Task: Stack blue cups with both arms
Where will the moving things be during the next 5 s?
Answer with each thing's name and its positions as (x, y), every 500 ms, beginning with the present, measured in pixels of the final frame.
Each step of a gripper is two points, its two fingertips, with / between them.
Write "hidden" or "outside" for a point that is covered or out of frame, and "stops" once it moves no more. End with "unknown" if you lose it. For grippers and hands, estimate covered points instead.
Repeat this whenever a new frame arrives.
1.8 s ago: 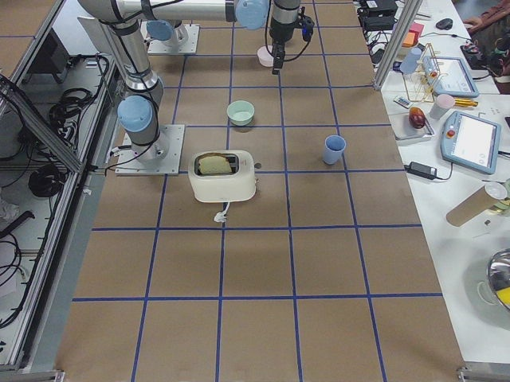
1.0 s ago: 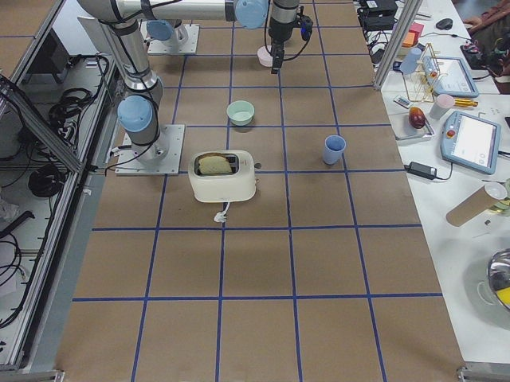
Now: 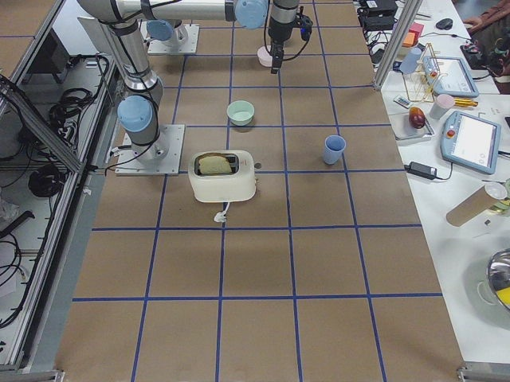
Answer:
blue cup: (334, 150) (334, 150) (334, 150) (334, 150) (334, 150) (334, 150) (334, 150) (333, 150) (331, 151) (326, 146) (319, 118)
blue cup: hidden hidden hidden hidden (280, 29) (286, 26) (288, 39) (288, 58) (288, 73) (289, 79) (289, 79)
robot's left gripper: outside outside outside/(280, 4) (285, 15)/(285, 26) (283, 25)/(282, 33) (286, 27)/(286, 28) (299, 25)/(299, 26) (296, 50)/(296, 51) (292, 74)/(293, 75) (295, 78)/(295, 79) (296, 70)/(301, 78)
robot's right gripper: (273, 57)/(274, 73) (272, 58)/(274, 74) (276, 61)/(277, 77) (300, 82)/(301, 98) (335, 102)/(341, 119) (339, 123)/(345, 140) (335, 138)/(341, 156) (332, 144)/(338, 162) (330, 152)/(333, 165) (327, 158)/(327, 160) (322, 141)/(323, 142)

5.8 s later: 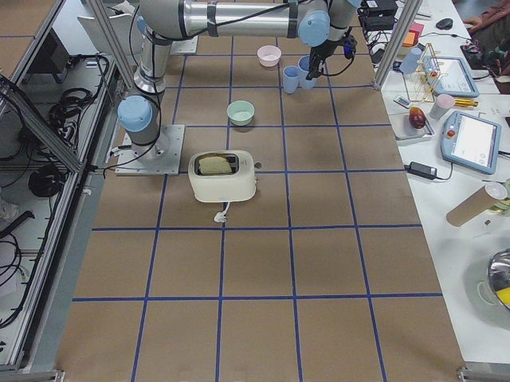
blue cup: (308, 72) (300, 57) (298, 60) (296, 63) (295, 67) (293, 71) stops
robot's left gripper: (289, 20)/(296, 32) outside/(269, 1) outside outside stops
robot's right gripper: (308, 79)/(308, 80) (299, 60)/(299, 61) (295, 63)/(295, 64) (296, 67)/(295, 68) (292, 66)/(292, 67) (291, 67)/(290, 69) (293, 62)/(291, 70) (299, 54)/(297, 69) (297, 56)/(295, 72) (284, 56)/(284, 72) (272, 57)/(272, 72)

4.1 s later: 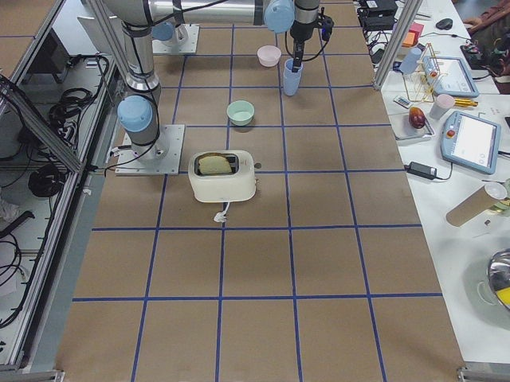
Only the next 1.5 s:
robot's right gripper: (295, 56)/(294, 72) (279, 56)/(279, 72) (272, 56)/(272, 72) (273, 52)/(273, 67)

